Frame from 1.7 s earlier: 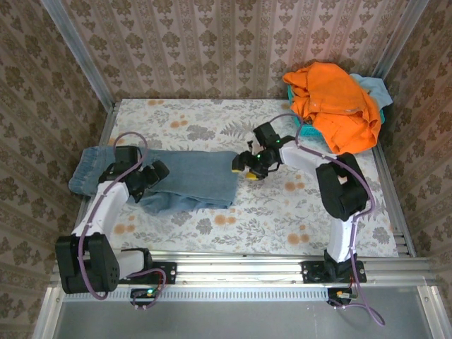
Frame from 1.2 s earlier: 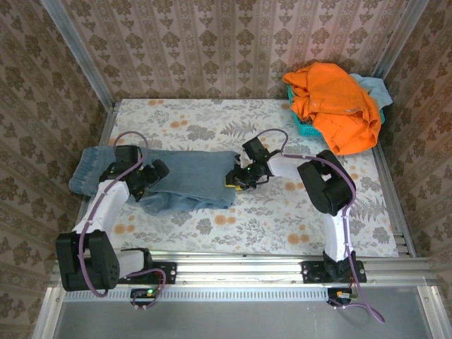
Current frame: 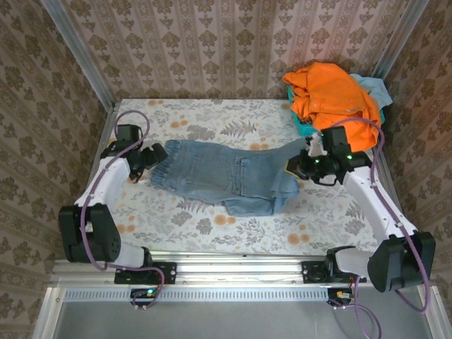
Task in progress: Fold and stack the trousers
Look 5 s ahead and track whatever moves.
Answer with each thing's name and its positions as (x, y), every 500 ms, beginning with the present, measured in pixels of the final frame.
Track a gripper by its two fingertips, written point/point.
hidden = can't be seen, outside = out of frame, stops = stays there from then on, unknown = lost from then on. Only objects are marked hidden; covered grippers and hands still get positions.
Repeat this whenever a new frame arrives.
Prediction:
blue denim trousers: (227, 175) (214, 174) (206, 174) (202, 175) (200, 174) (198, 172) (198, 174) (197, 174) (210, 180) (210, 184) (209, 185)
robot's left gripper: (141, 169)/(161, 156) (140, 170)/(158, 157) (149, 178)/(163, 165) (153, 174)/(166, 161) (131, 167)/(145, 149) (139, 152)/(156, 136) (173, 142)/(189, 133) (161, 156)/(173, 144) (171, 194)/(187, 183) (169, 194)/(188, 184) (163, 186)/(180, 174)
robot's right gripper: (287, 168)/(288, 169) (229, 147)/(230, 147) (195, 148)/(197, 148) (175, 150)/(176, 150) (157, 156)/(168, 161) (177, 158)/(189, 162) (202, 181)/(205, 182) (206, 186)/(209, 187) (227, 166)/(232, 168) (219, 170)/(222, 170) (203, 212)/(204, 212)

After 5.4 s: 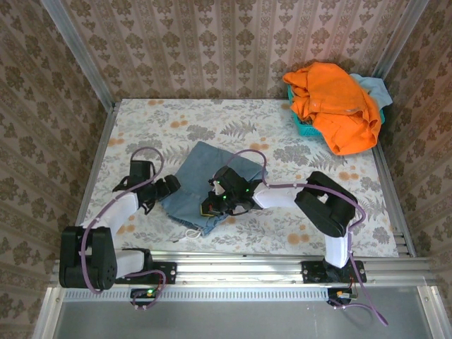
blue denim trousers: (209, 186) (208, 186) (208, 186) (209, 186) (175, 168) (159, 162) (159, 162) (156, 161) (167, 153) stops
robot's left gripper: (159, 196)/(176, 185) (159, 177)/(183, 173) (215, 185)/(237, 200) (214, 192)/(230, 201) (178, 165)/(196, 169) (166, 151)/(189, 159) (170, 181)/(188, 187) (173, 185)/(179, 185) (201, 162)/(219, 160) (188, 160)/(211, 158) (187, 172)/(201, 176)
robot's right gripper: (203, 214)/(203, 214) (223, 180)/(231, 182) (285, 170)/(295, 177) (287, 172)/(297, 180) (283, 167)/(292, 174) stops

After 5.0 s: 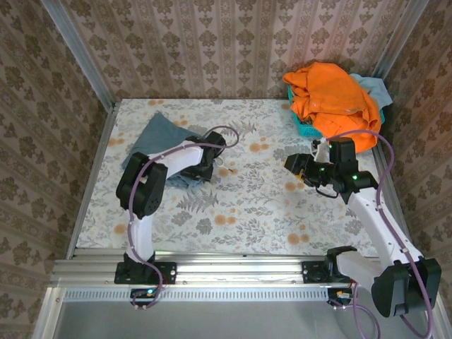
blue denim trousers: (167, 151) (148, 132) (138, 122) stops
robot's left gripper: (187, 172)/(202, 176) (168, 147)/(181, 151) (156, 130)/(171, 132) (156, 132)/(172, 134) (159, 134)/(175, 137) (164, 131)/(186, 137) (160, 135)/(188, 138) (134, 166)/(162, 163) (127, 168)/(153, 165) (134, 156)/(159, 155) (136, 159)/(160, 158)
robot's right gripper: (284, 164)/(292, 171) (283, 164)/(292, 171) (283, 165)/(291, 172) (282, 161)/(290, 169) (285, 155)/(293, 163) (295, 142)/(305, 150) (299, 143)/(310, 151) (302, 162)/(328, 163) (298, 164)/(323, 163) (301, 155)/(325, 154) (300, 156)/(325, 155)

